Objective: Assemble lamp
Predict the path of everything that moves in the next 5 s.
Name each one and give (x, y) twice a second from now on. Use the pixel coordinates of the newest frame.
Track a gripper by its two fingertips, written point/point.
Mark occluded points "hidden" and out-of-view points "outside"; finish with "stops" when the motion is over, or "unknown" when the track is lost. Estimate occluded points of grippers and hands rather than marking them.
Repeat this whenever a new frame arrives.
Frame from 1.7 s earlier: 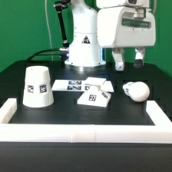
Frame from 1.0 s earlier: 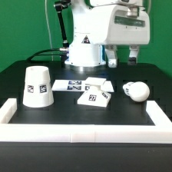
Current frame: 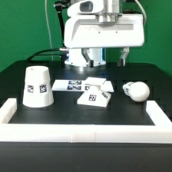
white lamp base: (95, 94) (95, 94) (95, 94) (95, 94) (95, 94) (95, 94) (95, 94) (95, 94) (97, 95) (99, 96) (107, 102)
gripper: (90, 67)/(116, 66) (80, 69)/(106, 69) (81, 70)/(106, 70) (82, 75)/(106, 75) (79, 79)/(103, 80) (80, 81)/(105, 82) (82, 84)/(106, 84) (86, 85)/(106, 85) (86, 85)/(104, 84) (89, 89)/(108, 87) (99, 96)/(119, 94)

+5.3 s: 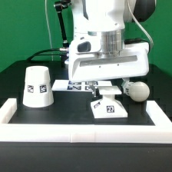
white lamp base: (109, 104) (120, 109) (126, 111) (132, 113) (138, 115) stops
gripper: (99, 96)/(119, 94) (111, 102)/(133, 99) (124, 108)/(147, 105) (129, 109)/(153, 108) (128, 109)/(153, 107) (124, 96)/(154, 93) (129, 81)/(156, 79) (129, 82)/(155, 79) (132, 82)/(153, 78) (135, 80)/(156, 77) (135, 84)/(154, 80)

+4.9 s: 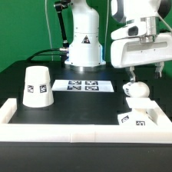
white lamp bulb: (137, 91) (137, 91) (137, 91) (137, 91) (137, 91) (137, 91) (137, 91) (137, 91) (137, 91) (137, 79) (132, 69)
gripper: (136, 82)/(155, 79) (136, 84)/(155, 79) (130, 79)/(149, 74) (129, 79)/(148, 74) (128, 83)/(147, 78) (128, 89)/(147, 83) (129, 95)/(147, 90) (128, 98)/(146, 92) (129, 97)/(144, 93) (127, 80)/(143, 75) (122, 74)/(139, 69)

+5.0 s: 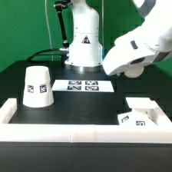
white lamp bulb: (132, 69) (123, 64) (120, 65) (118, 61) (119, 59) (121, 59) (122, 59) (139, 68) (139, 68) (139, 70) (143, 72)
gripper: (122, 74)/(139, 69) (113, 67)/(131, 61) (111, 69)/(130, 65) (108, 63)/(129, 59) (100, 64)/(121, 63) (111, 58)/(134, 57) (112, 60)/(135, 58) (129, 68)/(152, 66) (128, 68)/(151, 67) (127, 69)/(149, 69) (134, 71)/(156, 70)

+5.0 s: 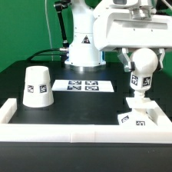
white lamp base: (138, 115) (138, 115) (138, 114) (136, 115) (135, 115) (135, 115) (135, 115) (135, 115) (136, 115) (137, 115) (138, 115)
white lamp bulb: (143, 72) (144, 75) (142, 81) (141, 82) (139, 83) (139, 83) (139, 83) (141, 83) stops
gripper: (134, 71)/(156, 70) (134, 74)/(156, 74) (133, 80)/(154, 80) (129, 81)/(151, 82) (127, 81)/(153, 82) (127, 69)/(153, 70) (125, 66)/(152, 67) (133, 71)/(159, 67) (129, 75)/(154, 70) (129, 76)/(153, 71) (130, 76)/(151, 72)

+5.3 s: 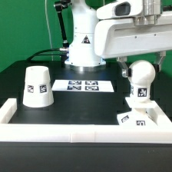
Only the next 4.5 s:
white lamp bulb: (141, 83) (142, 83) (143, 83) (143, 84) stops
gripper: (130, 76)/(154, 72) (129, 73)/(156, 73) (131, 73)/(155, 74) (130, 73)/(159, 75) (129, 77)/(162, 75) (130, 78)/(159, 75) (137, 79)/(156, 75) (144, 82)/(149, 77) (145, 84)/(146, 79) (144, 84)/(146, 79)

